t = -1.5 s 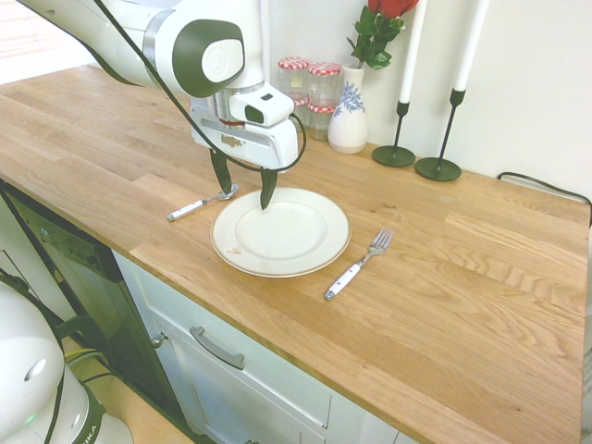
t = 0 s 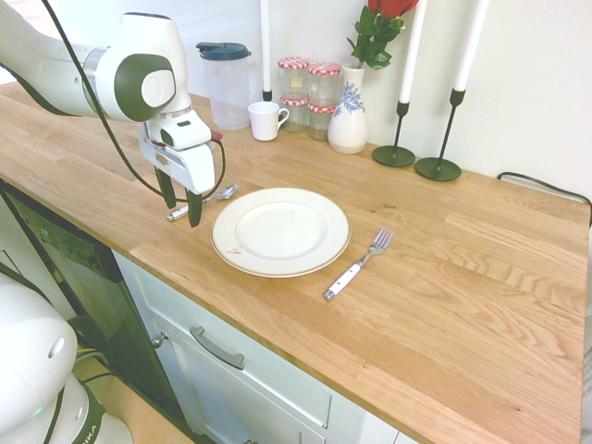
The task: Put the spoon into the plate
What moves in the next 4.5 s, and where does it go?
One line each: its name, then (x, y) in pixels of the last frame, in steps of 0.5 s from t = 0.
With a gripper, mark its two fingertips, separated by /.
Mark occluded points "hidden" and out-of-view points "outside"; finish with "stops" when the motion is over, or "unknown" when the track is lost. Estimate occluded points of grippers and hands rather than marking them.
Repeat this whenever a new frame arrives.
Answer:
white-handled spoon: (203, 203) (203, 203) (203, 203) (200, 200) (202, 194) (235, 175) (268, 176) (291, 199) (311, 220) (305, 226)
gripper: (194, 223)/(173, 206) (194, 222)/(173, 205) (191, 217)/(174, 205) (182, 212)/(177, 208) (180, 209)/(179, 208) (195, 170)/(194, 169) (269, 191)/(267, 190) (294, 220)/(292, 219) (299, 236)/(298, 235) (294, 242)/(292, 242)

